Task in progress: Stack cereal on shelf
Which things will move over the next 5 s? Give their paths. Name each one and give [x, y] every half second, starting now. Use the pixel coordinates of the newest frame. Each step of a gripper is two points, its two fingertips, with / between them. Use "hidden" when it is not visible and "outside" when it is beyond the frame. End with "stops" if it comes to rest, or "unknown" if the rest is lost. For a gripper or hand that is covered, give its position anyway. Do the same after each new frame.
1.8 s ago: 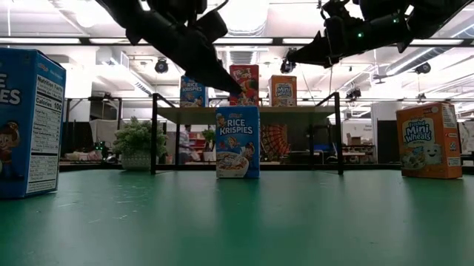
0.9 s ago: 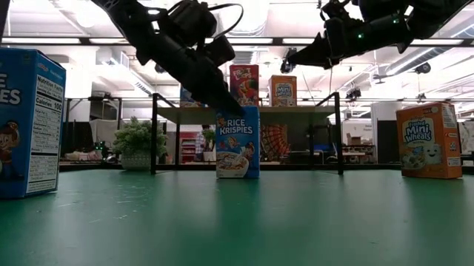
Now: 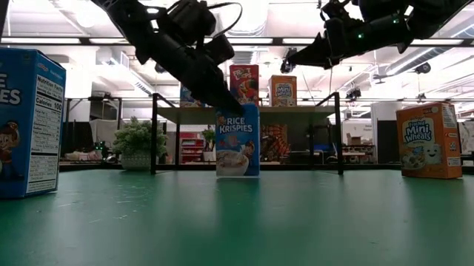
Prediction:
blue Rice Krispies box: [238, 140] [211, 91] [197, 76] [192, 84] [190, 89] stops
robot's left gripper: [243, 112]/[242, 111] [217, 71]/[213, 66] [200, 39]/[196, 36] [189, 60]/[187, 59] [195, 77]/[194, 76] [195, 76]/[194, 75] [194, 77]/[193, 76] [194, 77]/[193, 76] [188, 62]/[187, 61] [171, 62]/[170, 62] [174, 69]/[174, 69]

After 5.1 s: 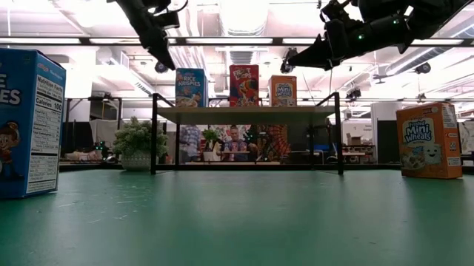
blue Rice Krispies box: [13, 123] [13, 123] [13, 123] [13, 123] [13, 123] [13, 123] [13, 123] [13, 123] [14, 123] [15, 123] [26, 111]
robot's left gripper: [174, 69]/[174, 69] [171, 78]/[171, 78] [176, 83]/[176, 83] [175, 84]/[175, 84] [168, 76]/[168, 76] [161, 51]/[161, 51] [116, 14]/[114, 9] [36, 64]/[10, 35] [23, 87]/outside [19, 96]/outside [17, 86]/outside

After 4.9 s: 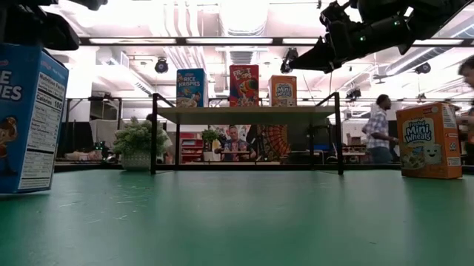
blue Rice Krispies box: [14, 119] [73, 80] [134, 53] [176, 54] [186, 65] [185, 72] [184, 79] [183, 84] stops
robot's left gripper: [17, 87]/outside [49, 60]/[30, 48] [136, 36]/[126, 28] [178, 35]/[173, 32] [182, 52]/[180, 51] [179, 58]/[177, 57] [178, 65]/[177, 63] [180, 70]/[177, 69] [184, 58]/[182, 58] [183, 41]/[181, 39] [169, 62]/[167, 62]

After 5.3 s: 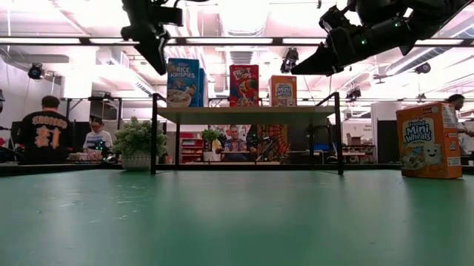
robot's left gripper: [164, 74]/[163, 74] [170, 77]/[170, 77] [171, 74]/[171, 74] [159, 61]/[159, 61] [164, 75]/[164, 75] [167, 76]/[167, 76] [168, 75]/[168, 75] [168, 74]/[168, 74] [173, 48]/[173, 48] [175, 64]/[175, 64] [175, 67]/[175, 67]

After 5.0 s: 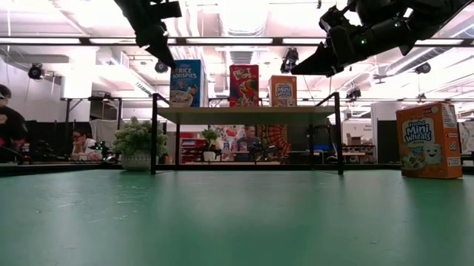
orange Mini Wheats box: [429, 141] [429, 141] [429, 141] [429, 141] [429, 141] [429, 141] [429, 141] [428, 139] [415, 119] [362, 57] [314, 41]
robot's left gripper: [175, 67]/[175, 67] [186, 36]/[186, 36] [188, 27]/[188, 27] [187, 26]/[187, 26] [192, 36]/[192, 36] [186, 28]/[186, 28] stops
robot's right gripper: [291, 71]/[291, 71] [290, 67]/[290, 67] [290, 57]/[290, 57] [333, 54]/[334, 54] [408, 74]/[409, 74] [417, 102]/[433, 102] [406, 112]/[428, 111] [418, 125]/[433, 123] [416, 107]/[426, 106] [354, 37]/[363, 41] [313, 19]/[319, 25]

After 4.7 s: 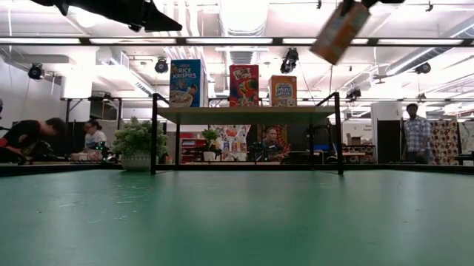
orange Mini Wheats box: [340, 32] [297, 47] [293, 66] [288, 84] [287, 89] stops
robot's right gripper: [340, 18]/[348, 23] [299, 34]/[303, 37] [289, 72]/[289, 72] [289, 75]/[290, 75] [286, 58]/[289, 60] [285, 55]/[287, 59] [299, 73]/[299, 73] [306, 78]/[306, 78] [291, 81]/[291, 81] [293, 81]/[293, 81] [304, 82]/[304, 82]

